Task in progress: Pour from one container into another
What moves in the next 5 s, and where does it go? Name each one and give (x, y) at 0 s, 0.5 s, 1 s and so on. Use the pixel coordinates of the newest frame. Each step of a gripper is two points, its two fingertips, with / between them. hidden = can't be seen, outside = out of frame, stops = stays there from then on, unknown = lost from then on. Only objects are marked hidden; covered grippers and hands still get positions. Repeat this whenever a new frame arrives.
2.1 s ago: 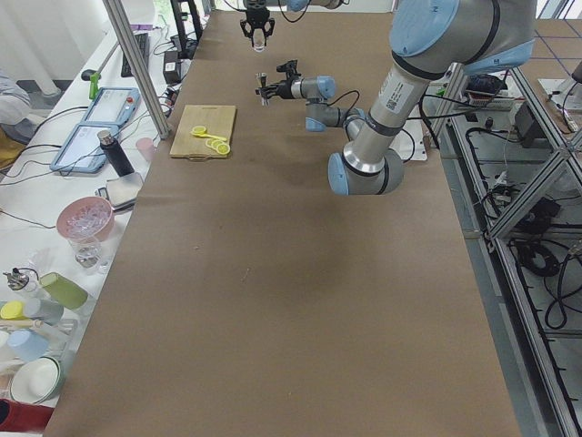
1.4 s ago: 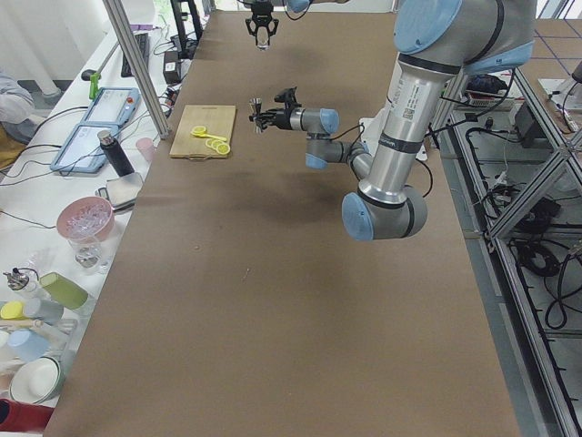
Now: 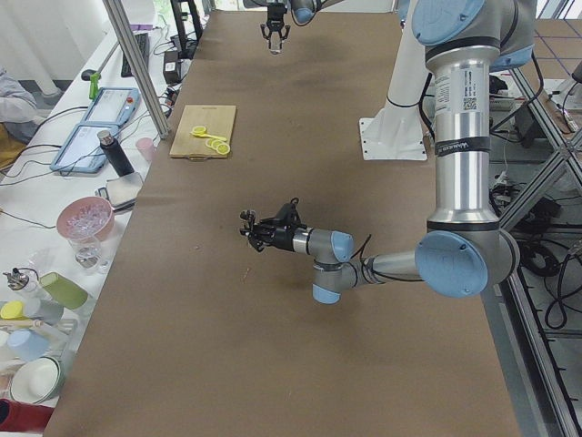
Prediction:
steel jigger: (249, 225) (254, 236) (259, 247) (264, 258) (267, 257) (270, 255) (270, 255) (271, 254) (272, 254) stops
small clear glass: (275, 45) (271, 44) (267, 44) (263, 44) (264, 46) (265, 47) (264, 47) (264, 47) (262, 50) (259, 55) (259, 59)
robot's left gripper: (241, 236)/(244, 232) (256, 251)/(258, 246) (260, 268)/(261, 262) (258, 267)/(258, 261) (262, 264)/(262, 258) (263, 262)/(263, 256) (263, 260)/(263, 255) (263, 260)/(263, 255) (265, 261)/(264, 254) (266, 264)/(266, 250) (271, 267)/(270, 243)
robot's right gripper: (279, 52)/(269, 52) (270, 49)/(261, 49) (267, 50)/(258, 50) (268, 52)/(259, 52) (269, 54)/(260, 53) (269, 55)/(261, 54) (270, 56)/(262, 55) (269, 56)/(260, 54) (267, 55)/(258, 54) (263, 59)/(255, 57) (263, 69)/(254, 66)

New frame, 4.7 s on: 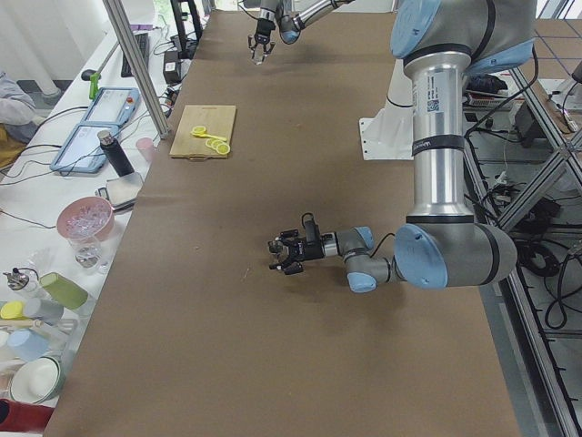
small clear glass: (258, 56) (259, 60) (260, 64) (262, 66) stops
robot's left gripper: (269, 266)/(268, 245) (272, 266)/(271, 242) (274, 259)/(273, 234) (271, 251)/(269, 227) (250, 239)/(252, 215) (233, 236)/(236, 211) (231, 271)/(227, 244) (240, 329)/(240, 296) (256, 371)/(264, 333) (256, 365)/(266, 328) (246, 346)/(250, 309)
robot's right gripper: (263, 65)/(254, 62) (263, 70)/(254, 68) (265, 72)/(256, 69) (265, 73)/(257, 70) (267, 75)/(259, 72) (268, 75)/(259, 73) (269, 75)/(259, 72) (272, 74)/(257, 70) (271, 73)/(256, 69) (263, 66)/(248, 62) (243, 49)/(230, 44)

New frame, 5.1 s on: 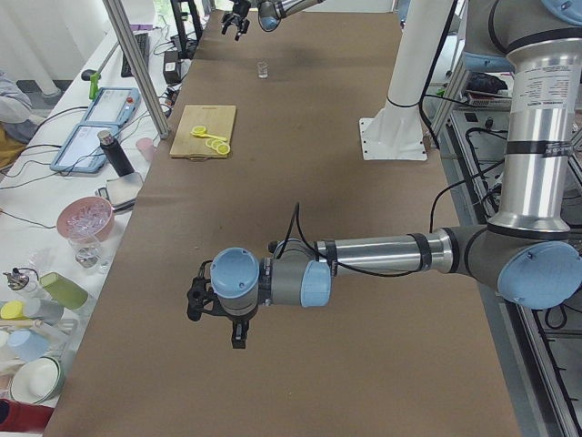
robot's left gripper: (243, 339)/(247, 303) (239, 316)/(244, 283) (240, 316)/(250, 284) (248, 328)/(257, 295) (252, 331)/(261, 299) stops
robot's right gripper: (238, 45)/(226, 40) (223, 37)/(215, 28) (224, 36)/(220, 26) (240, 33)/(239, 23) (265, 27)/(266, 18) (276, 20)/(281, 12) (282, 19)/(287, 12) (280, 18)/(283, 10) stops

